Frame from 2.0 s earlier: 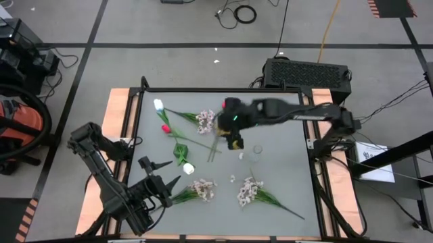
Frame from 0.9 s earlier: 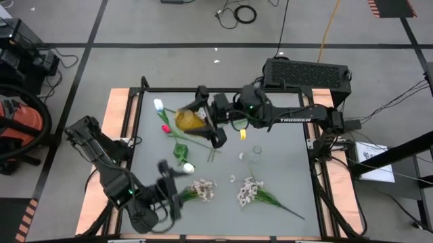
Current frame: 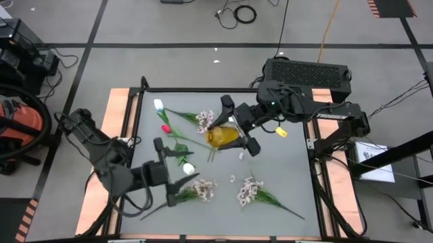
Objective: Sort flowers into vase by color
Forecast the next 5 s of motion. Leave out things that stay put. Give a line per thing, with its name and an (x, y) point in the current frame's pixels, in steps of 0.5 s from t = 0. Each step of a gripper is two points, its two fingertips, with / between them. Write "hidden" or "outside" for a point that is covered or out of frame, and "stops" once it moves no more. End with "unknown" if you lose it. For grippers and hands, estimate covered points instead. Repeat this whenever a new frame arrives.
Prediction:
amber glass vase: (221, 136) (221, 145) (223, 149) (222, 149) (222, 149) (222, 149) (222, 150) (220, 151) (220, 149) (223, 152) (223, 153)
white tulip: (185, 162) (185, 162) hidden hidden hidden hidden hidden hidden hidden (193, 165) (193, 164)
robot's left gripper: (196, 152)/(201, 172) (199, 155)/(197, 171) (212, 151)/(206, 165) (216, 151)/(211, 161) (214, 147)/(210, 156) (214, 146)/(209, 156) (213, 148)/(210, 155) (211, 148)/(208, 156) (214, 145)/(210, 153) (221, 149)/(218, 156) (219, 147)/(216, 155)
robot's right gripper: (217, 147)/(208, 130) (216, 155)/(209, 140) (217, 159)/(210, 145) (217, 160)/(210, 146) (217, 160)/(210, 146) (217, 160)/(210, 146) (217, 159)/(210, 145) (217, 156)/(211, 138) (239, 147)/(234, 128) (243, 150)/(242, 133) (239, 149)/(238, 131)

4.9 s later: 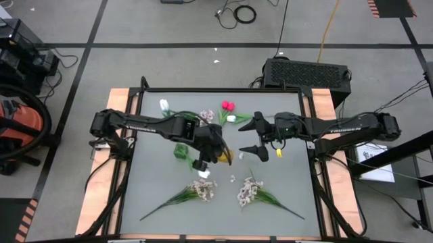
amber glass vase: (224, 155) (219, 148) (226, 145) (230, 148) (231, 153) (229, 154) (228, 154) (226, 154) (223, 156) stops
robot's left gripper: (221, 149)/(218, 156) (215, 142)/(212, 150) (222, 136)/(219, 145) (226, 142)/(224, 151) (226, 150)/(224, 158) (226, 147)/(224, 154) (226, 148)/(224, 155) (224, 146)/(222, 154) (223, 149)/(221, 157) (222, 148)/(219, 156) (212, 121)/(211, 131)
robot's right gripper: (239, 149)/(238, 131) (239, 149)/(238, 131) (239, 149)/(238, 131) (251, 140)/(252, 122) (253, 140)/(255, 121) (249, 148)/(249, 130) (238, 158)/(239, 141) (234, 159)/(235, 143) stops

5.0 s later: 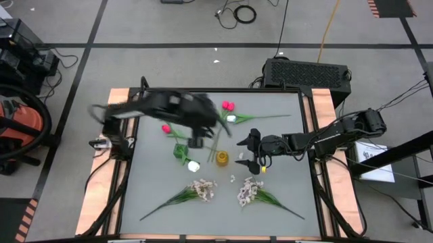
robot's left gripper: (212, 121)/(211, 131) (192, 98)/(193, 104) (197, 106)/(197, 109) (181, 114)/(182, 117) (172, 112)/(173, 115) (171, 113)/(171, 116) (171, 114)/(172, 117) stops
robot's right gripper: (235, 161)/(237, 145) (230, 155)/(232, 139) (216, 139)/(219, 122) (201, 143)/(203, 129) (202, 146)/(205, 132) (236, 126)/(238, 111) (254, 125)/(256, 111) (255, 123)/(256, 114) (253, 119)/(253, 119) (255, 121)/(256, 117) (255, 123)/(256, 117)

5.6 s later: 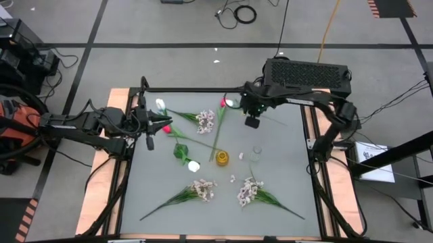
white tulip: (249, 111) (225, 100) (219, 116) (211, 119) (207, 121) (207, 122) (188, 121) (174, 121) (171, 123) (174, 126) (176, 130)
robot's left gripper: (172, 117)/(173, 120) (181, 119)/(181, 122) (190, 125)/(191, 136) (200, 127)/(201, 141) (206, 122)/(208, 136) (211, 125)/(212, 130) (201, 125)/(201, 125) (178, 130)/(178, 130) (179, 127)/(179, 127) (180, 130)/(180, 130) (180, 132)/(180, 133)
robot's right gripper: (251, 112)/(251, 112) (224, 102)/(224, 102) (214, 117)/(214, 117) (204, 123)/(204, 123) (204, 122)/(204, 122) (204, 123)/(204, 123) (207, 129)/(208, 123) (225, 139)/(226, 128) stops

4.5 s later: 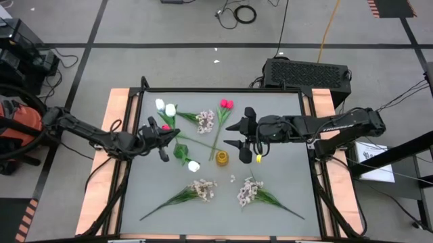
red tulip: (221, 126) (221, 126) (221, 126) (221, 126) (221, 126) (221, 125) (223, 123) (224, 115) (236, 107) (245, 125) (230, 128)
robot's left gripper: (180, 130)/(180, 130) (180, 132)/(180, 133) (178, 130)/(181, 138) (169, 128)/(173, 136) (168, 137)/(171, 145) (168, 139)/(171, 147) (168, 140)/(171, 148) stops
robot's right gripper: (224, 141)/(226, 130) (224, 141)/(226, 130) (222, 131)/(226, 122) (221, 119)/(228, 115) (221, 120)/(228, 117) (222, 121)/(230, 118) (225, 117)/(227, 117) (222, 108)/(222, 108) (233, 93)/(233, 93) (249, 126)/(249, 126) (226, 127)/(226, 127)

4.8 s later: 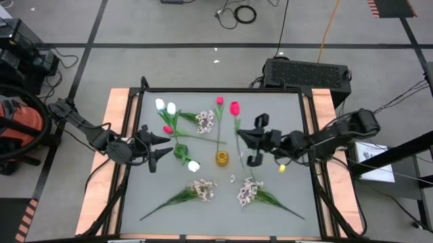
red tulip: (238, 132) (218, 123) (216, 122) (214, 120) (213, 119) (213, 116) (212, 116) (210, 119) (210, 121) (219, 132) (218, 140)
robot's left gripper: (171, 140)/(173, 148) (171, 142)/(172, 151) (172, 144)/(172, 153) (172, 144)/(172, 153) (172, 144)/(172, 153) (172, 144)/(172, 153) (172, 143)/(172, 153) (172, 143)/(172, 153) (172, 143)/(173, 152) (189, 136)/(191, 147) (221, 140)/(222, 153)
robot's right gripper: (238, 130)/(238, 130) (218, 122)/(218, 122) (214, 119)/(214, 119) (213, 117)/(213, 117) (213, 117)/(213, 117) (214, 112)/(214, 112) (212, 115)/(212, 115) (206, 117)/(206, 117) (210, 118)/(210, 118) (224, 127)/(224, 127) (219, 141)/(219, 141)

